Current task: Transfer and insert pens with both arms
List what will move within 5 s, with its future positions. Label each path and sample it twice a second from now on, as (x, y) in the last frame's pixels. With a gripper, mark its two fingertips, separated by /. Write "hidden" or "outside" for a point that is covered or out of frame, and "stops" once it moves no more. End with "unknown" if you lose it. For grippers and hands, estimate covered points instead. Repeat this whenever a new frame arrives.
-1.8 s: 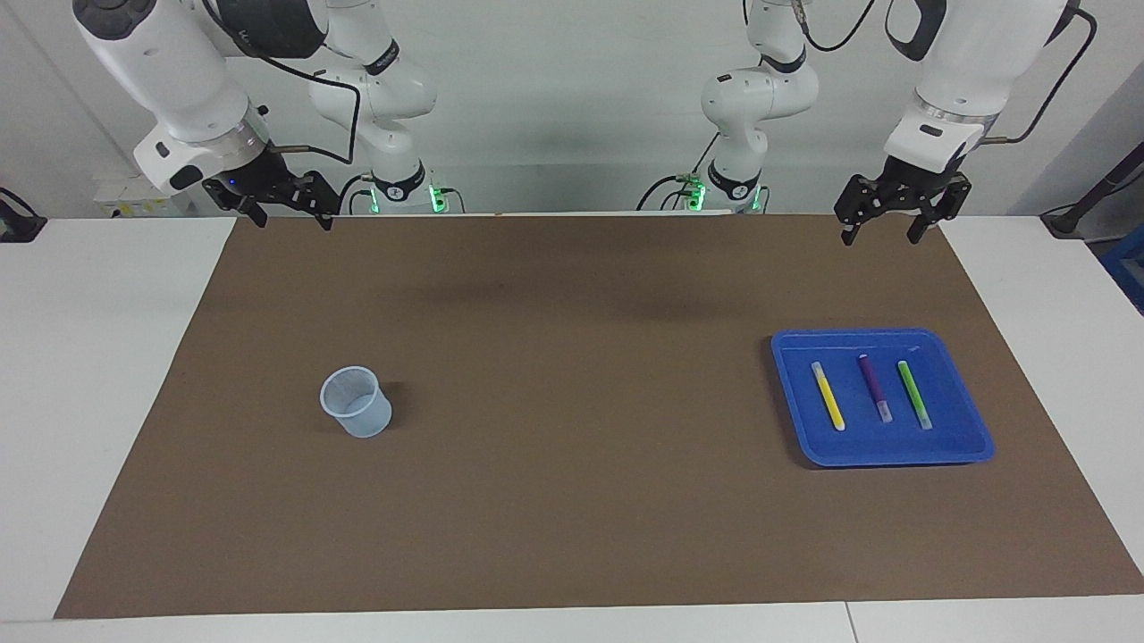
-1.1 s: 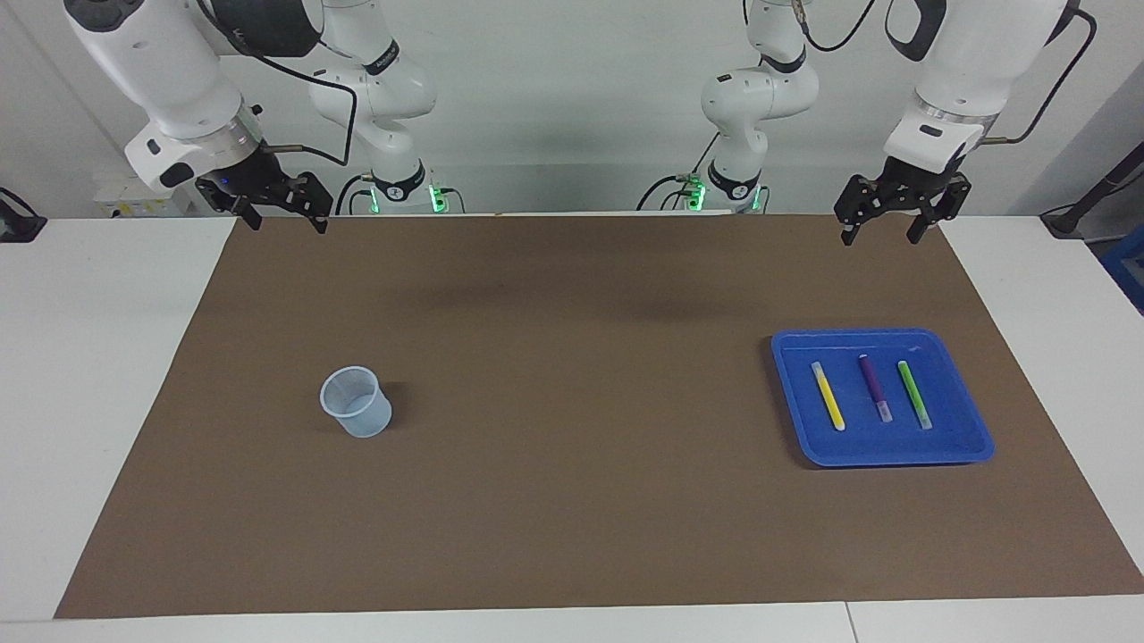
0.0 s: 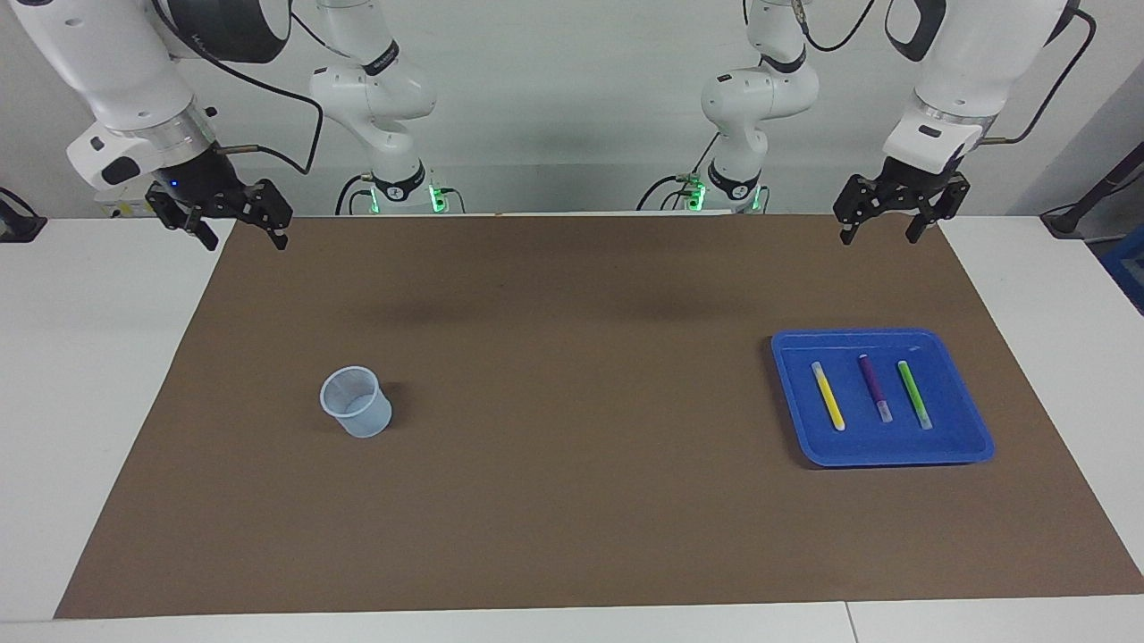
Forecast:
robot's left gripper: (849, 240)/(910, 238) (853, 241)/(914, 239) (859, 242)/(920, 239) (870, 245)/(930, 241) (872, 246)/(930, 242) (865, 259)/(918, 255) (855, 313)/(903, 310) (820, 342)/(862, 342) (825, 365)/(858, 363) (812, 388)/(840, 387) (814, 389)/(836, 388)
robot's right gripper: (218, 245)/(283, 246) (232, 244)/(293, 244) (237, 242)/(298, 242) (236, 248)/(298, 246) (244, 237)/(301, 241) (256, 234)/(315, 236) (260, 244)/(321, 244) (294, 252)/(357, 251) (295, 253)/(358, 253) (306, 247)/(370, 245) (308, 242)/(370, 240)

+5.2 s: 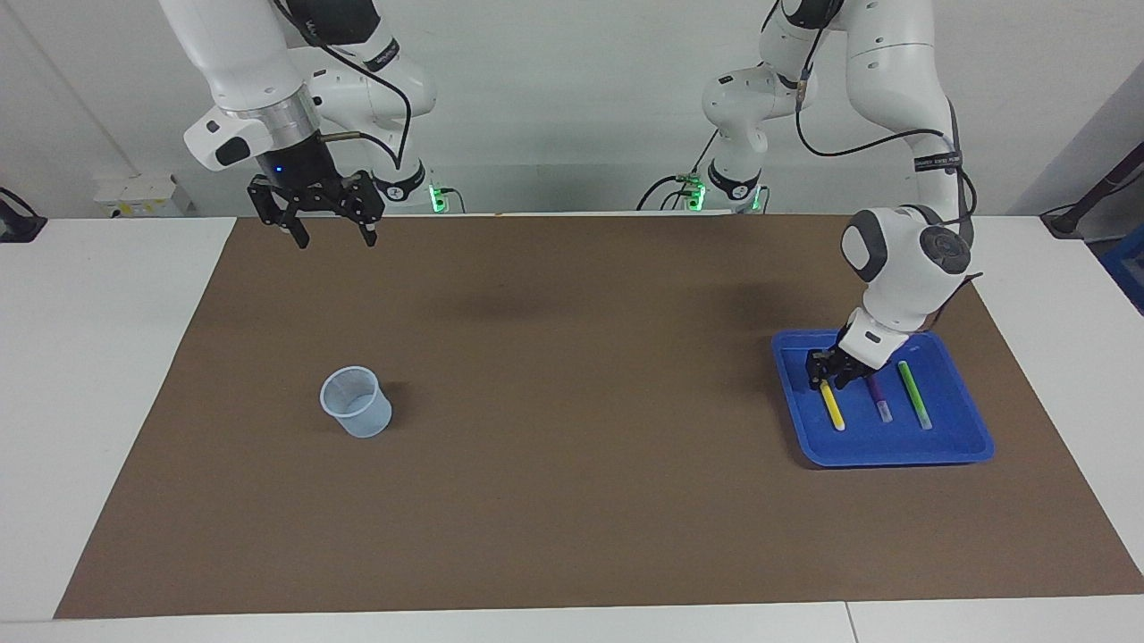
yellow pen: (828, 395) (828, 395) (833, 395) (815, 392) (787, 389) (759, 385) (718, 377) (671, 366) (624, 355) (598, 341) (586, 331)
robot's left gripper: (814, 389)/(834, 389) (814, 393)/(830, 393) (822, 389)/(830, 389) (850, 386)/(859, 388) (824, 390)/(832, 395) (755, 385)/(762, 391) (681, 372)/(688, 379) (613, 357)/(619, 365) (613, 353)/(619, 361) (578, 331)/(584, 339) (581, 331)/(587, 338)
robot's right gripper: (309, 239)/(372, 238) (324, 233)/(385, 229) (354, 235)/(411, 222) (401, 248)/(456, 227) (412, 252)/(467, 234) (447, 268)/(501, 257) (469, 302)/(515, 293) (532, 330)/(576, 319) (535, 353)/(569, 346) (560, 365)/(593, 357) (558, 373)/(593, 362)

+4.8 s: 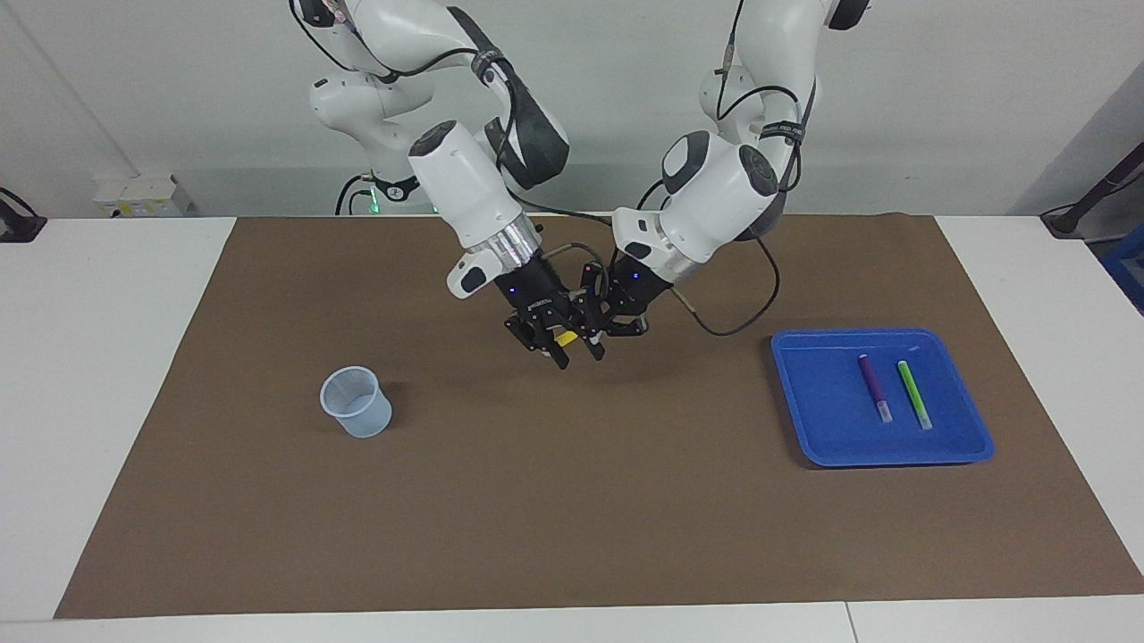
yellow pen: (583, 330) (591, 332) (594, 332) (593, 331) (583, 334) (565, 343) (460, 342) (358, 342) (344, 358) (334, 373) (340, 378)
robot's left gripper: (576, 328)/(582, 336) (587, 333)/(594, 341) (588, 333)/(594, 340) (588, 332)/(595, 340) (584, 328)/(593, 339) (609, 322)/(647, 363) (722, 357)/(769, 390) (804, 374)/(856, 398) (839, 380)/(889, 388) (877, 394)/(919, 392) (872, 399)/(907, 396)
robot's right gripper: (567, 366)/(600, 357) (532, 388)/(568, 376) (561, 373)/(592, 363) (572, 359)/(586, 354) (572, 353)/(583, 349) (557, 358)/(568, 355) (425, 361)/(437, 357) (353, 360)/(366, 357) (319, 380)/(333, 376) (330, 392)/(343, 388) (339, 397)/(352, 393)

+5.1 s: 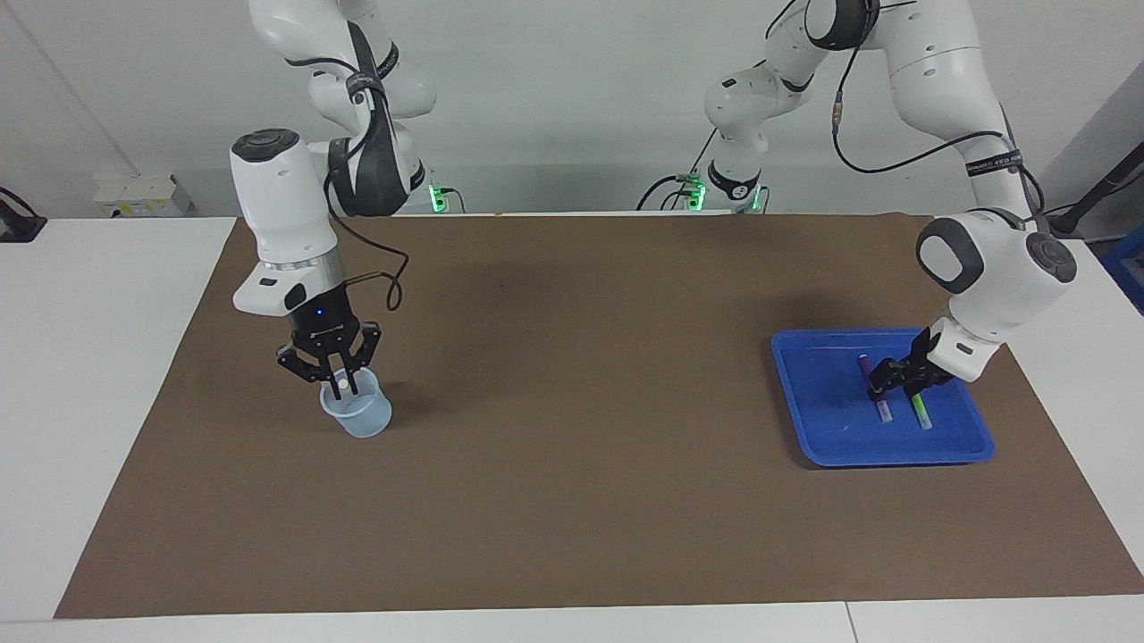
yellow pen: (341, 379) (343, 379) (348, 401) stops
purple pen: (874, 388) (874, 388) (874, 388) (876, 388) (874, 386) (840, 379) (782, 370) (723, 363) (673, 342) (634, 325) (633, 325)
robot's left gripper: (874, 399)/(908, 396) (874, 401)/(903, 399) (871, 401)/(893, 399) (879, 401)/(886, 400) (877, 400)/(884, 399) (847, 392)/(854, 389) (791, 385)/(794, 380) (732, 375)/(732, 368) (670, 353)/(669, 344) (644, 337)/(643, 328) (643, 336)/(643, 328)
robot's right gripper: (340, 397)/(353, 393) (341, 397)/(354, 393) (318, 398)/(374, 381) (352, 387)/(414, 374) (415, 368)/(472, 359) (483, 347)/(536, 341) (526, 328)/(576, 323) (565, 307)/(606, 307) (592, 309)/(624, 308) (599, 315)/(629, 314) (608, 319)/(626, 318)

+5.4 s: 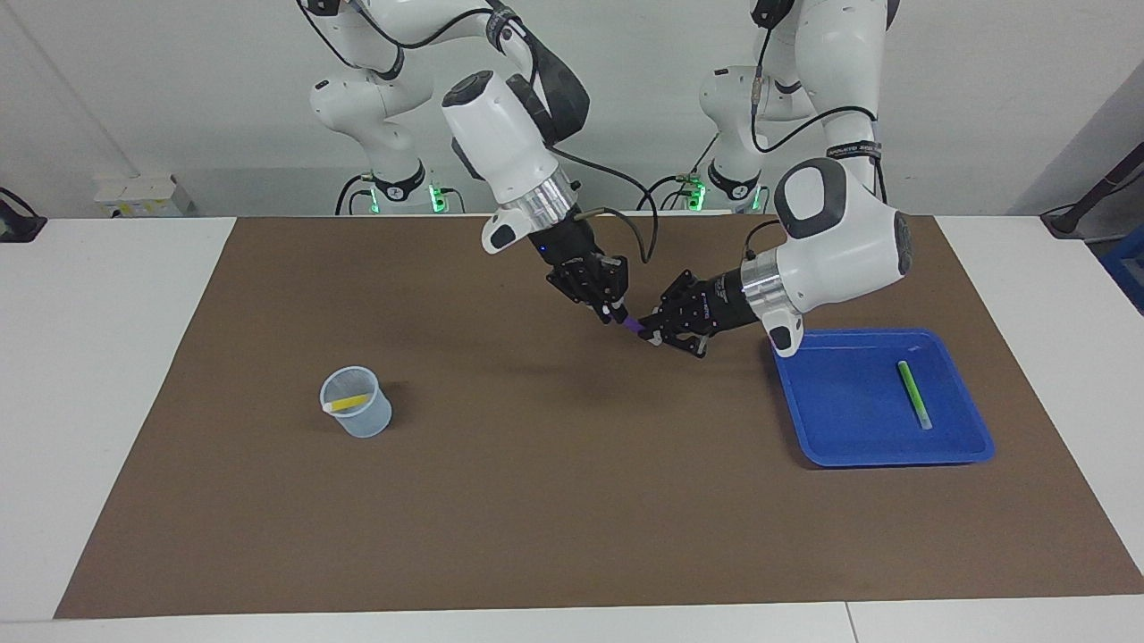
purple pen: (633, 325) (603, 330) (513, 334) (431, 332) (343, 357) (335, 364) (339, 368) (340, 371) (346, 375) (350, 382) (350, 386)
robot's left gripper: (644, 338)/(643, 330) (647, 352)/(646, 311) (664, 346)/(670, 301) (695, 347)/(719, 318) (761, 358)/(802, 351) (824, 370)/(869, 364) (874, 395)/(921, 393) (905, 407)/(953, 406) (915, 410)/(959, 412) (903, 405)/(944, 409) (909, 406)/(930, 408)
robot's right gripper: (612, 322)/(621, 322) (598, 328)/(607, 327) (498, 333)/(509, 331) (386, 338)/(398, 335) (304, 360)/(316, 356) (331, 363)/(342, 358) (335, 370)/(346, 364) (333, 371)/(343, 365) (335, 374)/(346, 368) (318, 380)/(361, 356) (309, 379)/(366, 350)

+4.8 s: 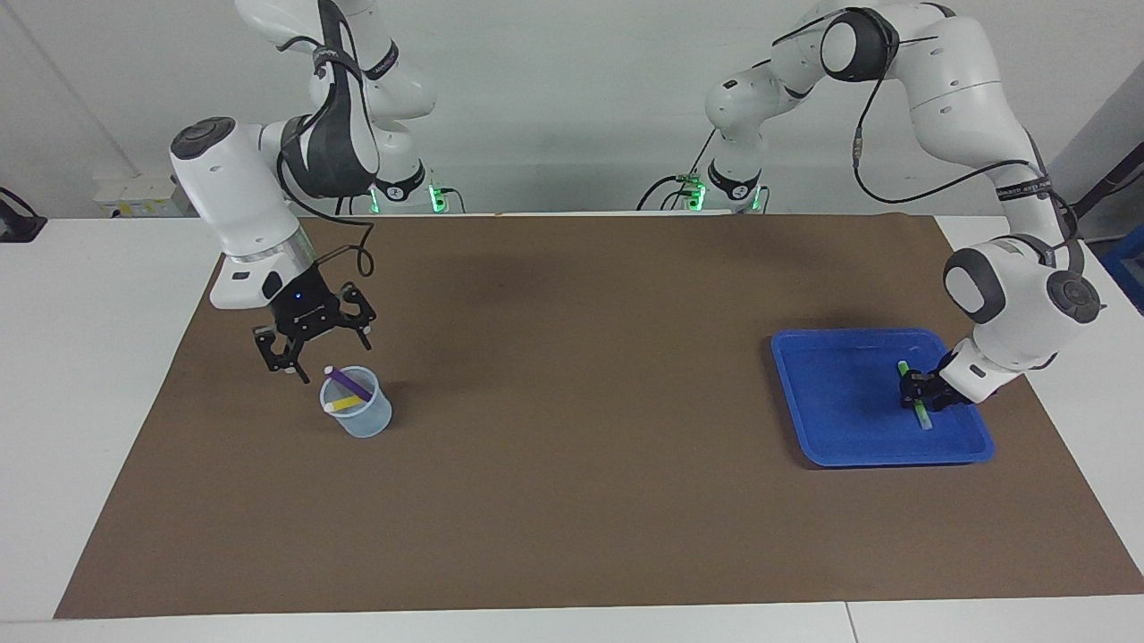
green pen: (913, 395) (915, 394) (914, 393) (903, 394) (879, 391) (857, 371) (832, 341) (781, 334) (716, 333) (669, 329) (637, 334)
robot's left gripper: (905, 405)/(937, 408) (913, 404)/(922, 405) (912, 405)/(921, 406) (897, 407)/(905, 407) (875, 406)/(883, 406) (851, 383)/(858, 381) (837, 351)/(842, 348) (779, 349)/(784, 344) (719, 349)/(722, 342) (674, 343)/(676, 335) (641, 347)/(642, 338)
robot's right gripper: (309, 380)/(366, 349) (328, 374)/(386, 348) (416, 351)/(473, 335) (475, 346)/(531, 338) (483, 352)/(537, 344) (525, 344)/(572, 342) (567, 325)/(608, 328) (571, 323)/(607, 329) (585, 319)/(621, 326) (595, 318)/(629, 323) (601, 318)/(629, 323)

